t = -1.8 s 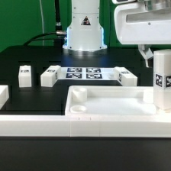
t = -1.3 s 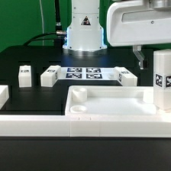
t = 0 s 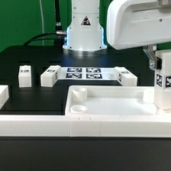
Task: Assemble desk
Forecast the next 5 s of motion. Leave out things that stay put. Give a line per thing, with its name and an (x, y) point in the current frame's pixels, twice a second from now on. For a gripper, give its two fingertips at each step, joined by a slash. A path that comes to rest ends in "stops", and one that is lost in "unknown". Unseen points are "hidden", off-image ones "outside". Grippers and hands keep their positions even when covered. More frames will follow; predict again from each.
gripper: (159, 68)/outside (157, 68)/outside (157, 67)/outside (160, 66)/outside (152, 66)/outside (148, 68)/outside (153, 67)/outside (154, 68)/outside (163, 67)/outside (160, 67)/outside (160, 67)/outside

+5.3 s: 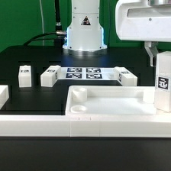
gripper: (160, 66)/outside (151, 66)/outside (149, 69)/outside (152, 71)/outside (156, 71)/outside (162, 70)/outside (160, 70)/outside (161, 69)/outside (163, 69)/outside (152, 68)/outside (151, 72)/outside

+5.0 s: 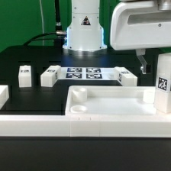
gripper: (151, 72)/outside (152, 74)/outside (161, 73)/outside (160, 72)/outside (160, 71)/outside (164, 70)/outside (160, 70)/outside (153, 69)/outside (152, 71)/outside (152, 73)/outside (159, 73)/outside

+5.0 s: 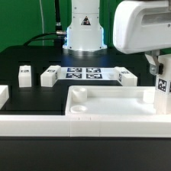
gripper: (159, 73)/outside (161, 72)/outside (160, 71)/outside (162, 70)/outside (165, 69)/outside (156, 69)/outside (153, 70)/outside (154, 71)/outside (158, 73)/outside (163, 73)/outside (161, 73)/outside

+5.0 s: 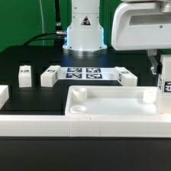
white desk leg: (166, 85) (156, 85) (153, 83) (155, 82) stops
white desk top: (119, 103) (112, 100) (109, 100) stops
gripper: (161, 73)/outside (149, 71)/(166, 74) (139, 70)/(164, 75) (143, 58)/outside (140, 52)/outside (143, 54)/outside (135, 56)/(168, 57) (128, 63)/(157, 61) (126, 64)/(154, 62) (122, 65)/(147, 63) (122, 67)/(146, 65)

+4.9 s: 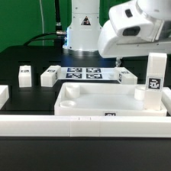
white desk leg: (155, 82) (155, 82) (154, 82) (153, 83) (152, 84) stops
white desk leg: (126, 76) (126, 76) (126, 76) (126, 76) (126, 76) (126, 76) (125, 76) (120, 64) (117, 55) (115, 49) (113, 45)
gripper: (122, 65)/(147, 63) (120, 71)/(142, 69) (118, 71)/(140, 69) (118, 73)/(140, 70) (116, 77)/(138, 75) (117, 79)/(139, 77) (123, 78)/(133, 77) (120, 68)/(130, 66) (113, 55)/(124, 53) (110, 43)/(122, 42) (110, 41)/(122, 41)

